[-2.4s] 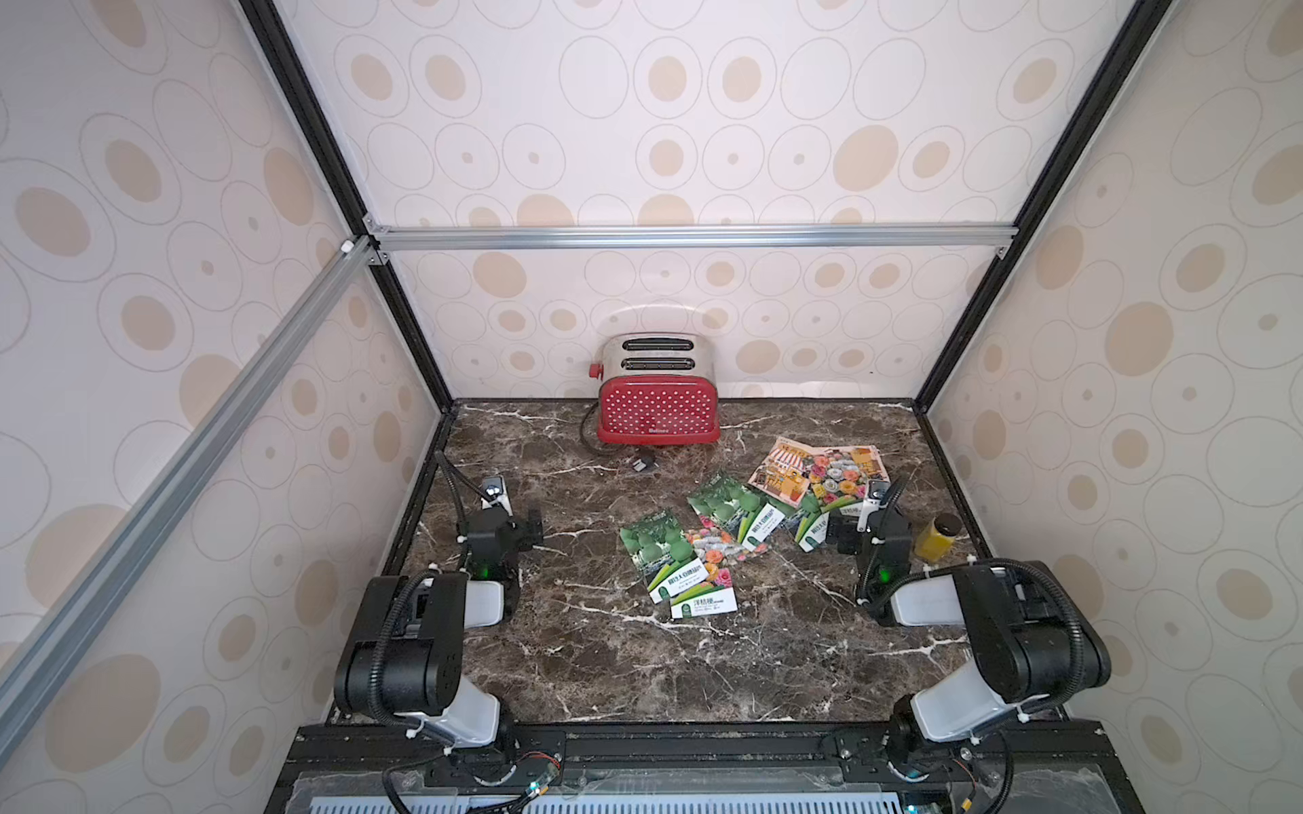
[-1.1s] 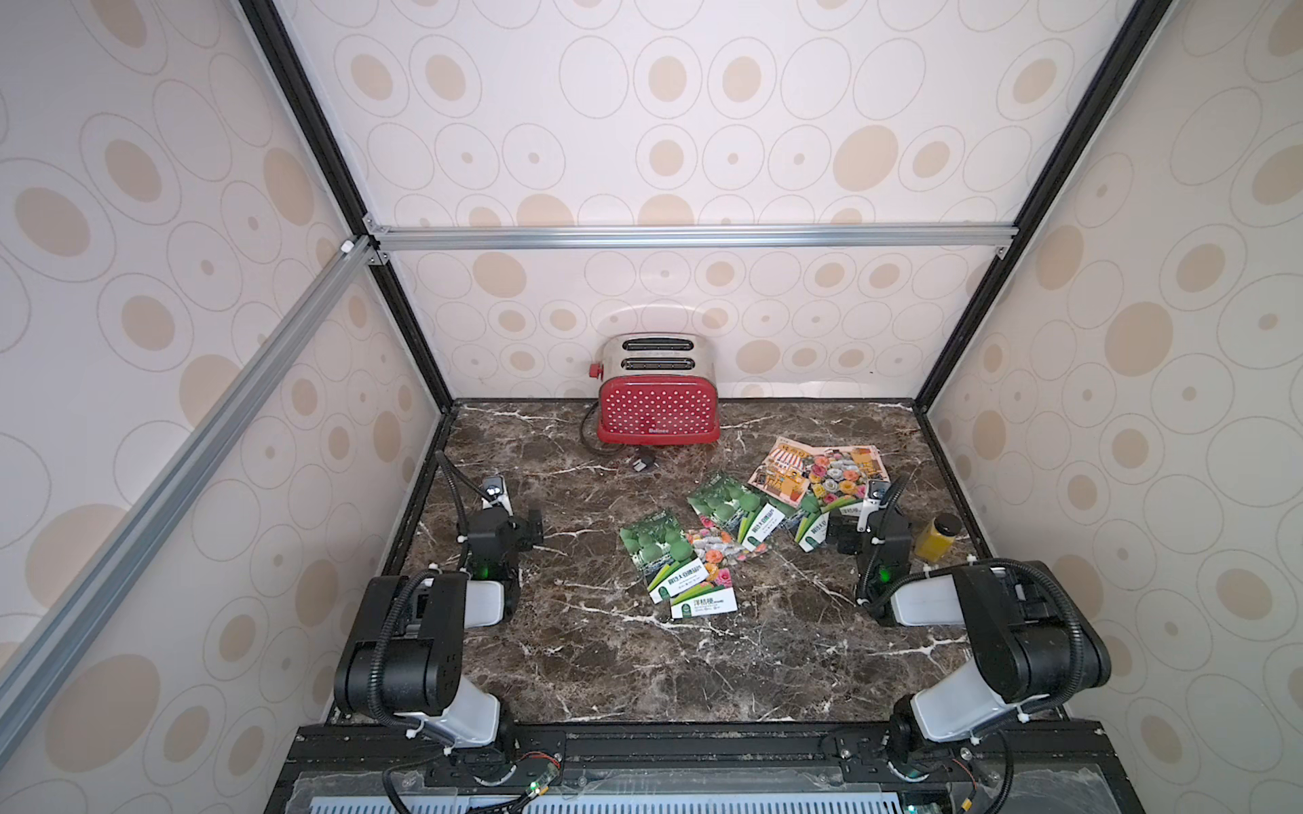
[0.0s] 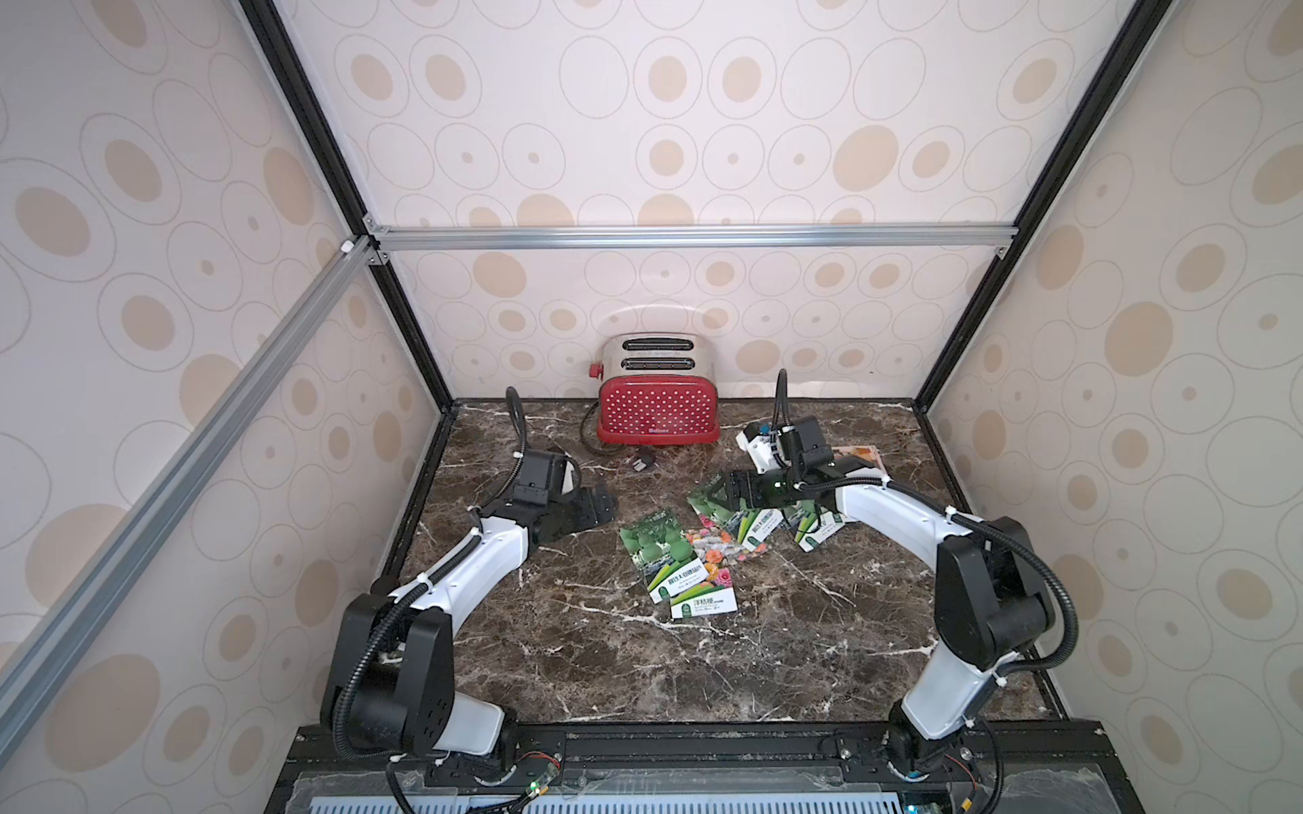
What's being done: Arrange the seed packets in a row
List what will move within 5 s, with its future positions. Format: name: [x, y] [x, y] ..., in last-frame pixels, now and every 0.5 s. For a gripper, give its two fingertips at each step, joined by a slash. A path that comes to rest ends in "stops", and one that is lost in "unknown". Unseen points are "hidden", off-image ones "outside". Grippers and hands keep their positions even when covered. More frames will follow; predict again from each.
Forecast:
green seed packet: [664, 556] [664, 556] [665, 556] [673, 550] [664, 530] [624, 499] [555, 515] [523, 523] stops
robot's left gripper: [572, 519]/[615, 503] [607, 556]/[644, 541] [620, 555]/[648, 543] [646, 539]/[669, 531] [622, 545]/[655, 534] [550, 516]/[584, 500] [517, 535]/[551, 513] [512, 554]/[545, 529] stops
robot's right gripper: [711, 495]/[744, 494] [675, 527]/[702, 527] [672, 531]/[696, 532] [672, 539]/[686, 540] [672, 534]/[672, 534] [622, 486]/[623, 486] [538, 503]/[538, 503] [519, 517]/[520, 517] [516, 517]/[516, 518] [507, 509]/[528, 517] [528, 510]/[567, 514]

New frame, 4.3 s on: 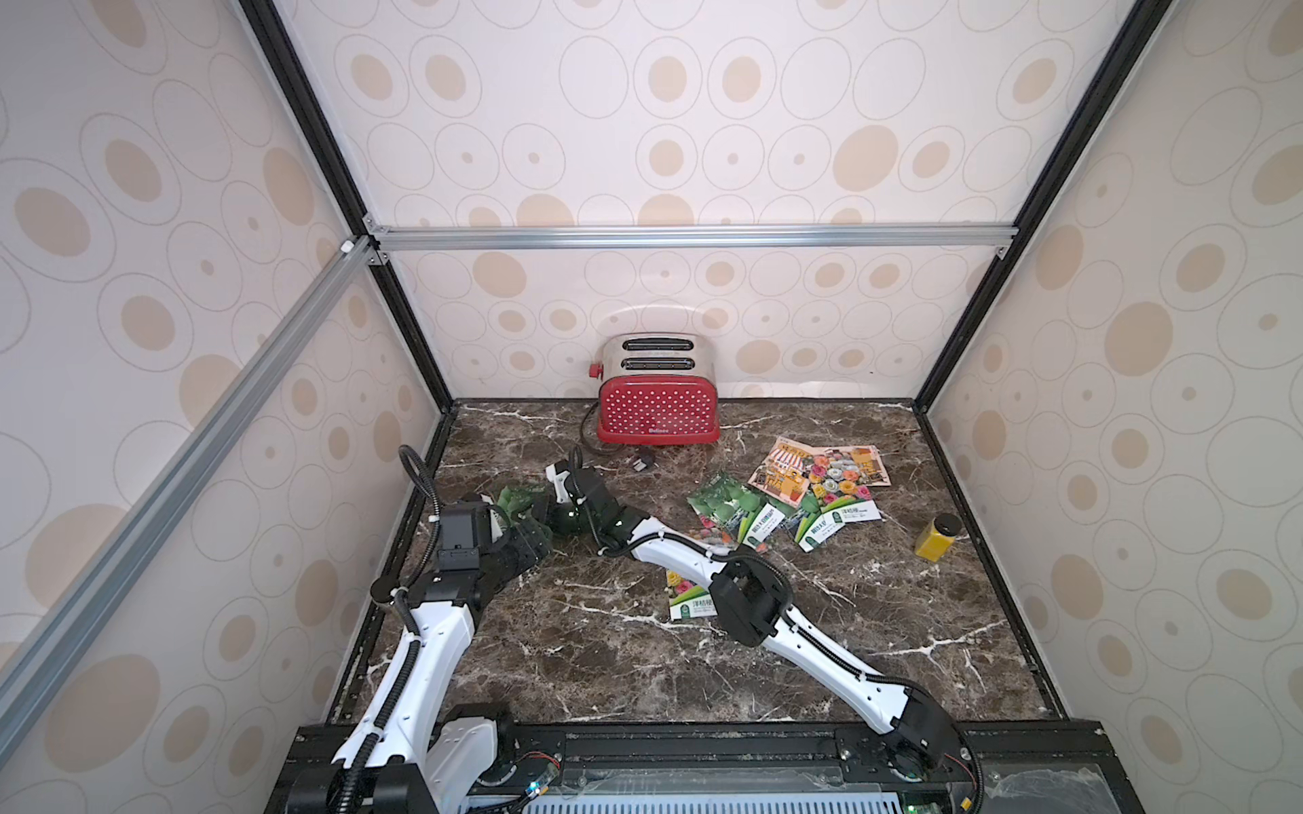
robot's left gripper: [514, 557]/[549, 532] [516, 560]/[552, 535] [524, 550]/[559, 527] [642, 513]/[675, 503] [692, 508]/[719, 498] [697, 519]/[723, 510] [697, 518]/[723, 509] [705, 512]/[726, 503] [717, 509]/[730, 503] [723, 507]/[724, 506] [710, 502]/[711, 502]
robot's right gripper: [512, 513]/[525, 519] [512, 508]/[546, 515] [572, 520]/[614, 517] [731, 480]/[765, 485] [752, 491]/[776, 496] [755, 499]/[777, 503] [758, 501]/[780, 504] [753, 499]/[772, 503] stops

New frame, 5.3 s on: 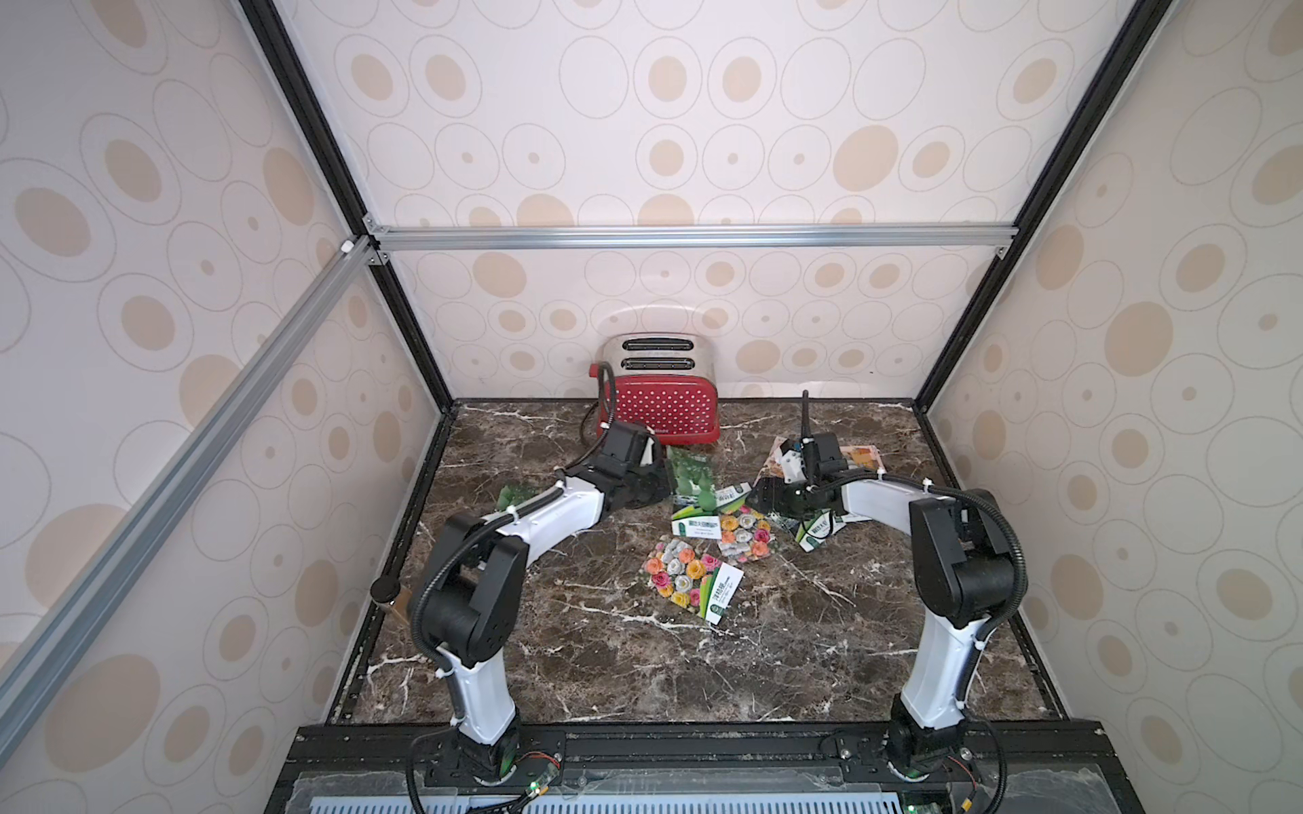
green seed packet: [694, 495] [616, 516] [590, 543] [587, 538] [588, 528] stops
robot's left gripper: [674, 484]/[675, 484] [590, 512]/[591, 511] [568, 535]/[570, 534] [567, 528]/[568, 527] [567, 520]/[568, 520] [562, 518]/[564, 517] [558, 519]/[560, 518] [548, 520]/[562, 518] [550, 508]/[566, 505] [653, 487]/[670, 488] [747, 525]/[765, 526]
robot's right gripper: [747, 501]/[774, 507] [745, 513]/[772, 519] [745, 516]/[773, 521] [745, 516]/[772, 521] [745, 517]/[772, 522] [743, 518]/[770, 522] [740, 520]/[767, 524] [739, 519]/[766, 523] [737, 512]/[764, 515] [766, 506]/[797, 512] [801, 528]/[836, 540]

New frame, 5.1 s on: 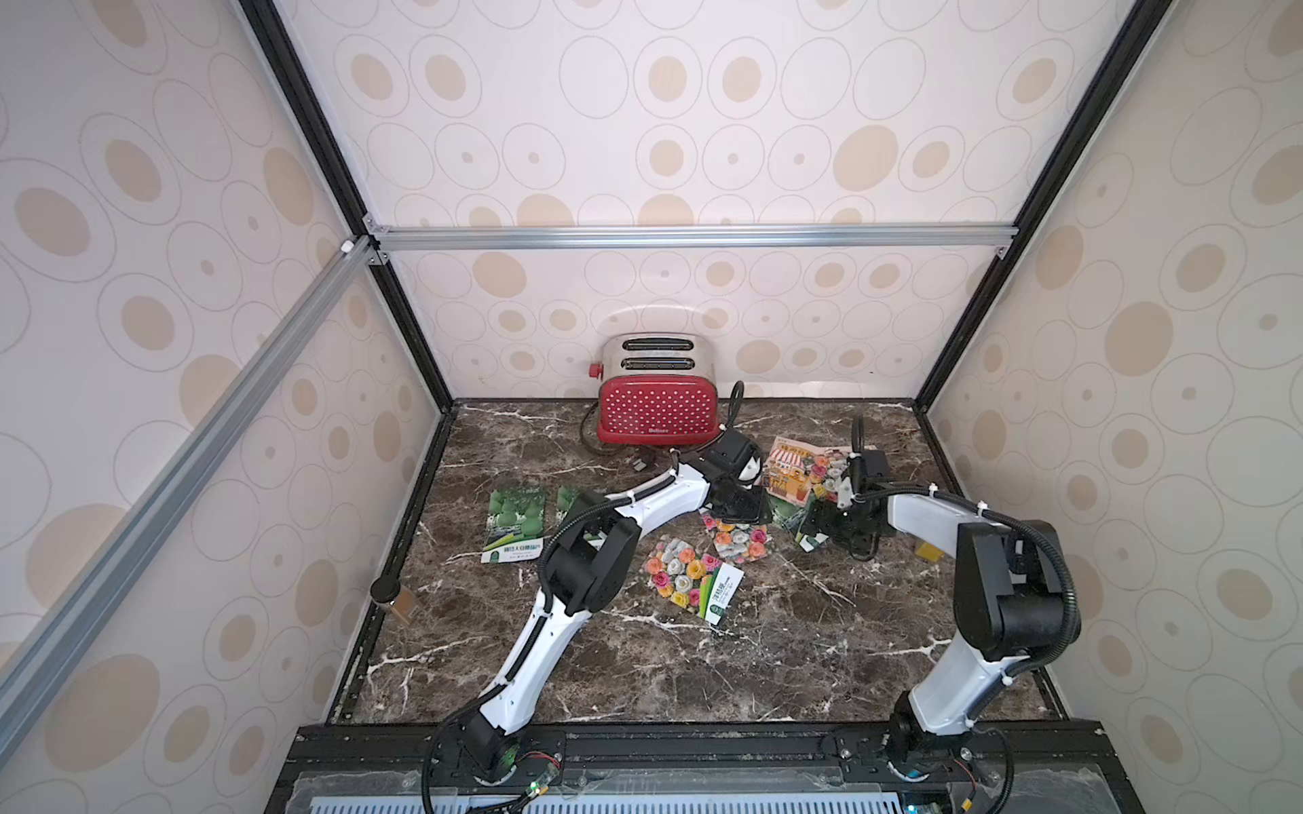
robot's right gripper: [803, 530]/[837, 543] [797, 521]/[827, 538] [792, 517]/[806, 528] [793, 517]/[807, 526] [788, 480]/[805, 487] [803, 482]/[821, 489] [807, 474]/[827, 480] [804, 477]/[823, 482] [803, 475]/[822, 480] [800, 502]/[818, 509] [792, 504]/[805, 510]

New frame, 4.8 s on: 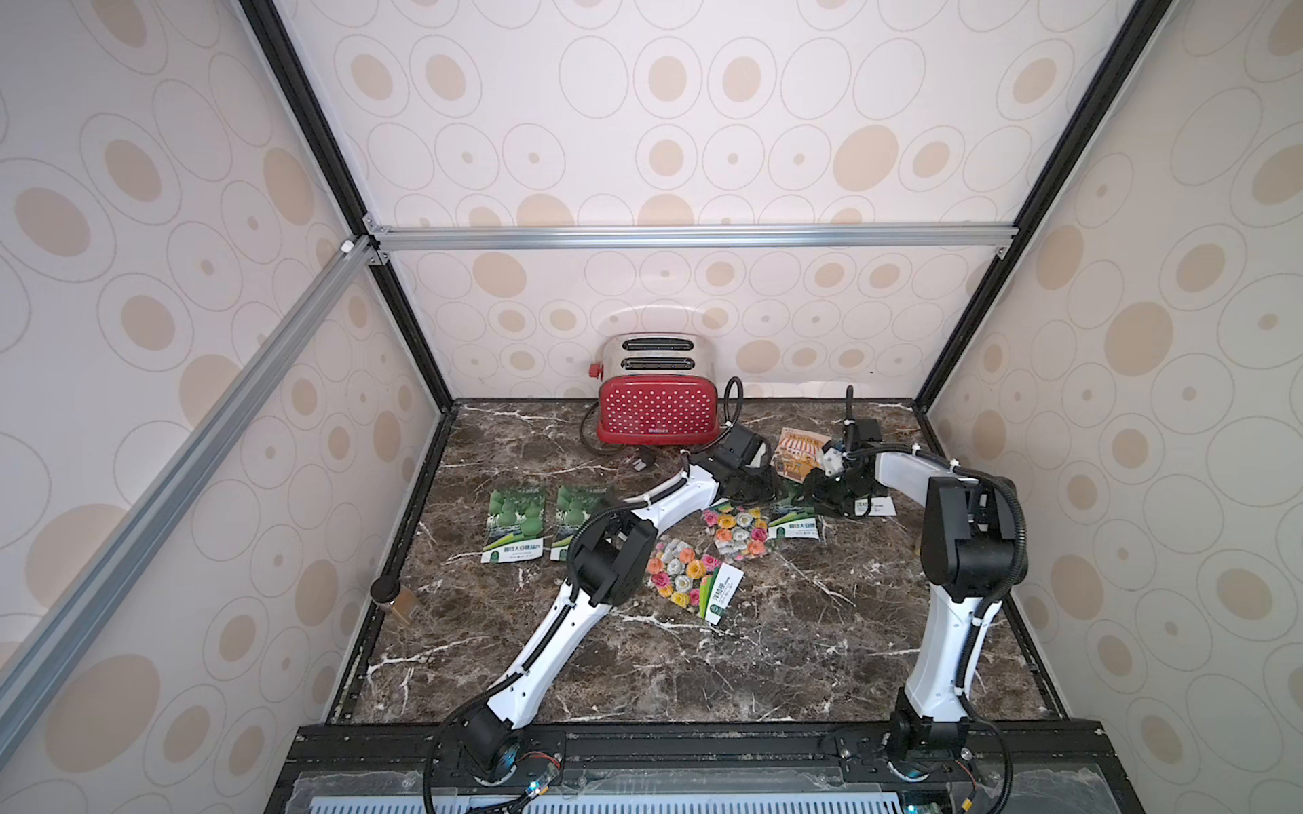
green seed packet: [790, 505] [788, 509] [796, 499] [765, 503] [698, 508] [665, 511] [648, 514] [642, 515] [634, 515] stops
robot's left gripper: [770, 503]/[786, 499] [770, 503]/[786, 499] [748, 509]/[763, 505] [702, 482]/[718, 478] [622, 488]/[638, 481] [600, 498]/[618, 490] [600, 504]/[618, 496] [602, 504]/[620, 496] [604, 508]/[622, 500] [609, 513]/[626, 505] [612, 524]/[629, 516]
robot's right gripper: [792, 503]/[807, 510] [798, 509]/[803, 512] [802, 496]/[805, 497] [788, 511]/[791, 513] [700, 496]/[703, 497] [667, 503]/[671, 505] [654, 509]/[660, 511] [651, 506]/[657, 509] [645, 508]/[658, 514] [652, 511]/[667, 518] [681, 516]/[696, 523]

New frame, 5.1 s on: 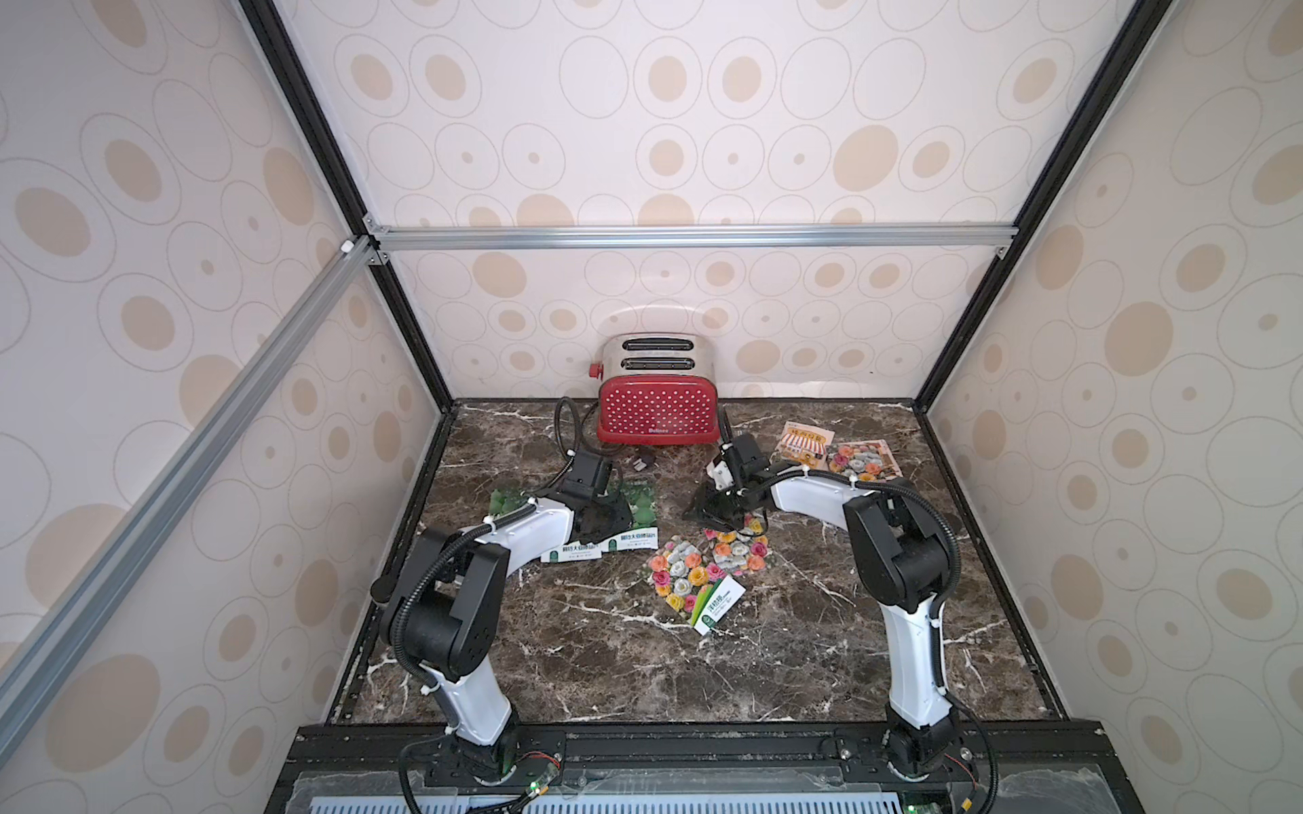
colorful flower seed packet: [696, 584] [696, 582] [696, 582] [696, 582] [696, 582] [696, 582] [697, 582] [701, 581] [713, 575] [721, 565] [712, 528]
colorful flower seed packet: [735, 535] [768, 545] stops
robot's left gripper: [614, 526]/[631, 518] [651, 520]/[670, 515] [669, 531]/[689, 528] [701, 515]/[722, 514] [726, 533]/[746, 535] [682, 571]/[705, 572] [628, 624]/[653, 619] [663, 590]/[685, 582] [678, 576]/[699, 569] [686, 569]/[706, 562] [651, 563]/[674, 558]
robot's right gripper: [684, 517]/[699, 524] [724, 529]/[740, 536] [755, 521]/[771, 529] [783, 512]/[799, 522] [793, 553]/[811, 565] [786, 550]/[803, 562] [743, 532]/[761, 538] [716, 550]/[733, 552] [710, 559]/[726, 560] [717, 568]/[727, 569] [714, 530]/[714, 530]

